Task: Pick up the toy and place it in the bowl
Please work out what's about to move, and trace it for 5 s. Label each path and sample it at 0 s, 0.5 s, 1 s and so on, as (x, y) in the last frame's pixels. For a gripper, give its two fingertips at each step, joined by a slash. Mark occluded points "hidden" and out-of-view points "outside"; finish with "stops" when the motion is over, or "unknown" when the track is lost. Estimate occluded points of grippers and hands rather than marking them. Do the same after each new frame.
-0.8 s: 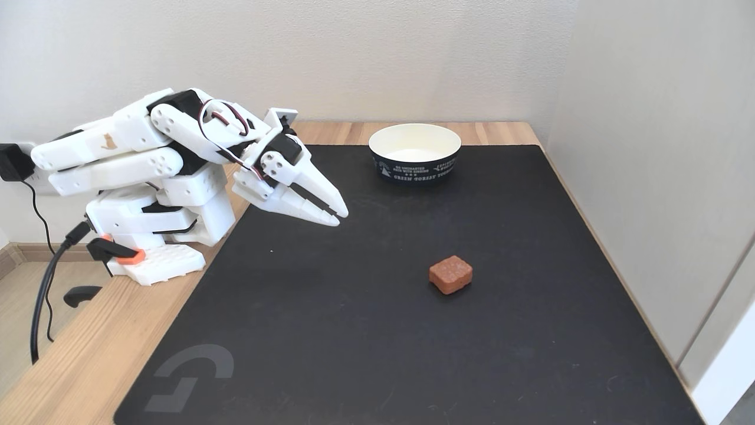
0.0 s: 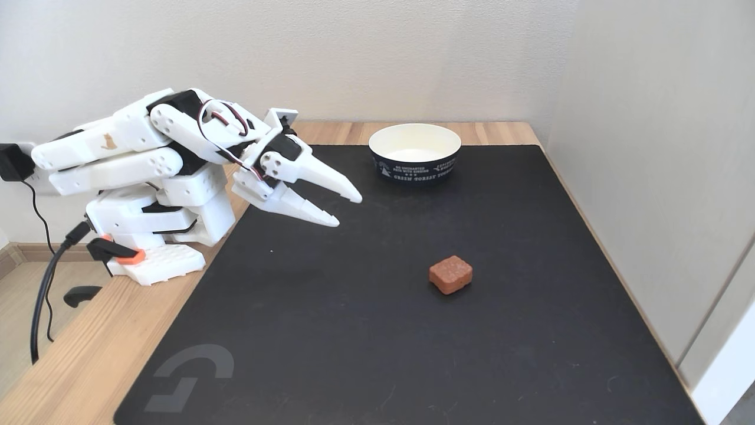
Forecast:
small brown toy block: (451, 275) (451, 275) (451, 275) (451, 275) (451, 275) (451, 275) (451, 275) (453, 275) (449, 275) (478, 118) (476, 82)
gripper: (343, 222)/(354, 208) (343, 222)/(362, 198) (343, 221)/(367, 191) (346, 212)/(370, 180) (375, 172)/(407, 155) (417, 222)/(452, 237) (429, 263)/(464, 286) (438, 286)/(473, 311) (432, 285)/(438, 290) (503, 135)/(508, 133) (424, 108)/(428, 107)

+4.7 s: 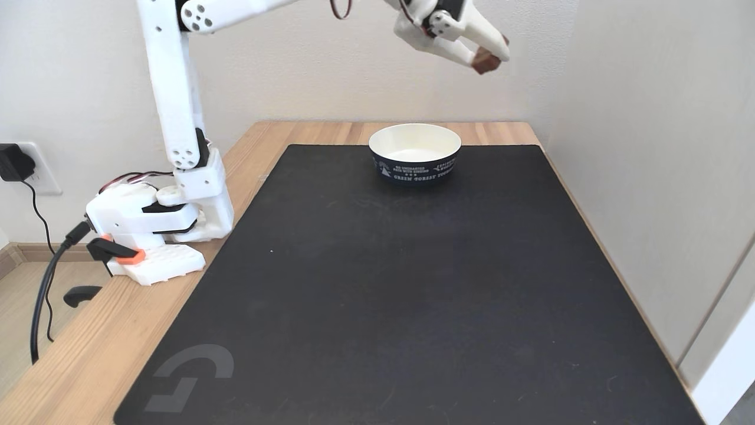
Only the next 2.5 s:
small brown toy block: (490, 56) (467, 99) (444, 143) (431, 169) stops
gripper: (477, 59)/(481, 57) (407, 121)/(410, 120) (405, 130)/(420, 128) (411, 134)/(412, 133) (358, 205)/(358, 203) (339, 222)/(340, 221)

